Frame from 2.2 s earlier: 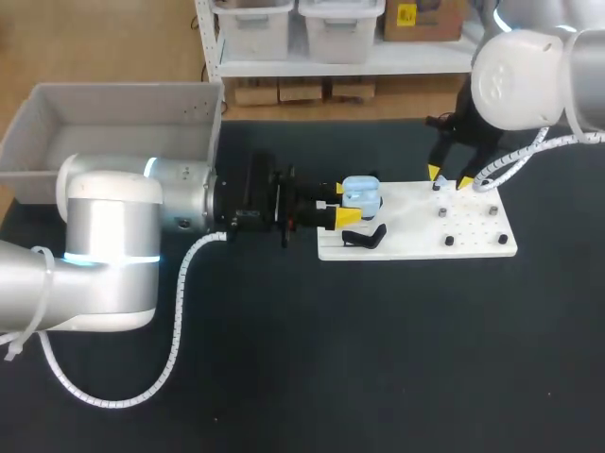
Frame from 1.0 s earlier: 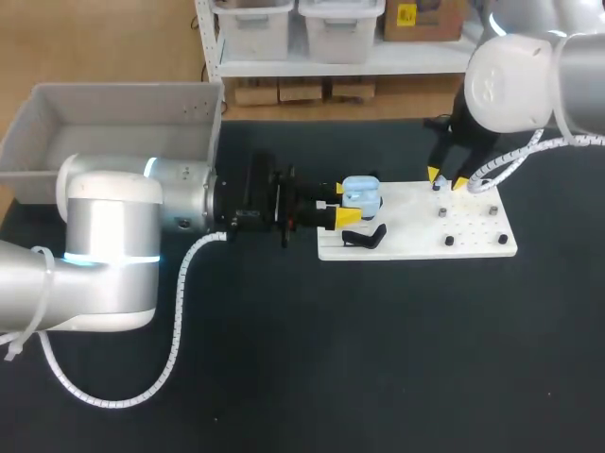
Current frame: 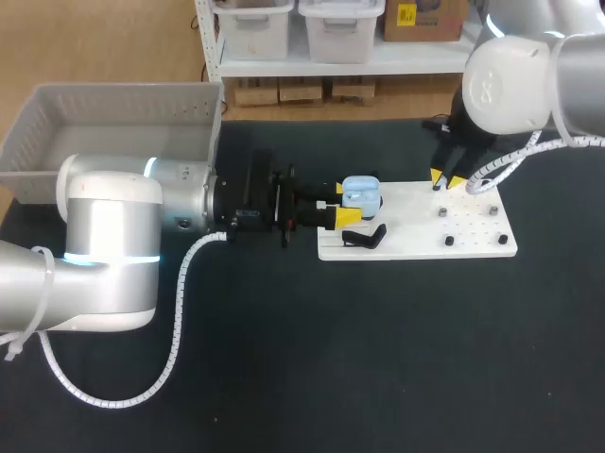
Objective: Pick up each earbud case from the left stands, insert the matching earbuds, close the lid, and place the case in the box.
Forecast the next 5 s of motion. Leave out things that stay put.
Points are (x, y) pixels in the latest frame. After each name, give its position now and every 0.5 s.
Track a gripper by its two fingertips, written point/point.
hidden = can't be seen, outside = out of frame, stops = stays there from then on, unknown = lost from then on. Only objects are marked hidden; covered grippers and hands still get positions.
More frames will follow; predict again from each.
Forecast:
light blue earbud: (441, 182) (450, 166) (463, 131) (427, 150) (391, 169) (365, 184) (364, 189) (361, 192) stops
robot's right gripper: (438, 183)/(447, 186) (447, 166)/(457, 169) (458, 132)/(469, 134) (419, 154)/(431, 153) (378, 176)/(391, 175) (359, 186)/(371, 184) (358, 190)/(369, 188) (355, 195)/(366, 192) stops

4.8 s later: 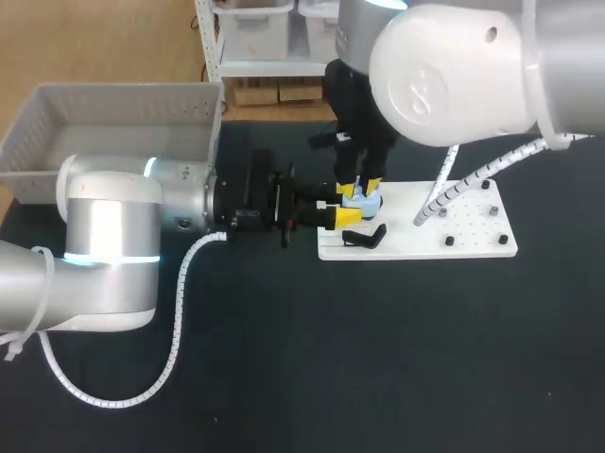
light blue earbud case: (361, 197) (361, 197) (361, 197) (361, 197) (361, 197) (361, 197) (361, 197) (361, 197) (361, 197) (361, 202) (336, 180)
robot's left gripper: (360, 199)/(360, 211) (360, 199)/(360, 211) (360, 199)/(360, 211) (360, 199)/(360, 211) (360, 199)/(360, 211) (360, 199)/(360, 211) (360, 199)/(360, 211) (360, 199)/(360, 211) (360, 199)/(360, 211) (360, 199)/(360, 211) (343, 183)/(345, 195)
robot's right gripper: (351, 194)/(363, 192) (351, 192)/(363, 190) (351, 194)/(363, 192) (351, 197)/(362, 195) (334, 191)/(377, 185) (351, 132)/(411, 147) (367, 155)/(426, 165) (372, 171)/(432, 179) (372, 180)/(434, 188) (367, 166)/(429, 178) (396, 134)/(458, 154)

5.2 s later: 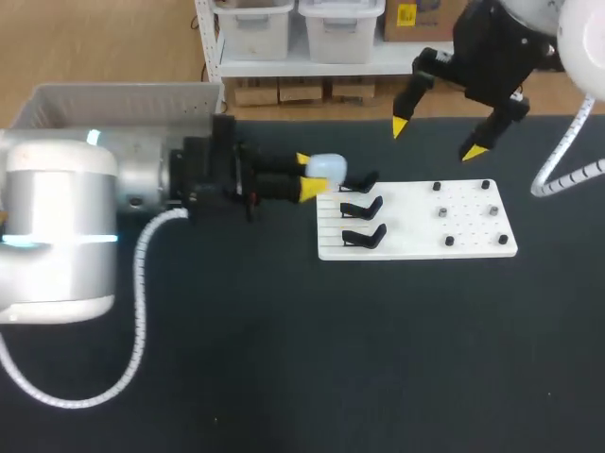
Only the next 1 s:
light blue earbud case: (326, 171) (217, 139) (144, 116)
robot's left gripper: (322, 169)/(325, 181) (208, 136)/(214, 148) (134, 115)/(142, 125)

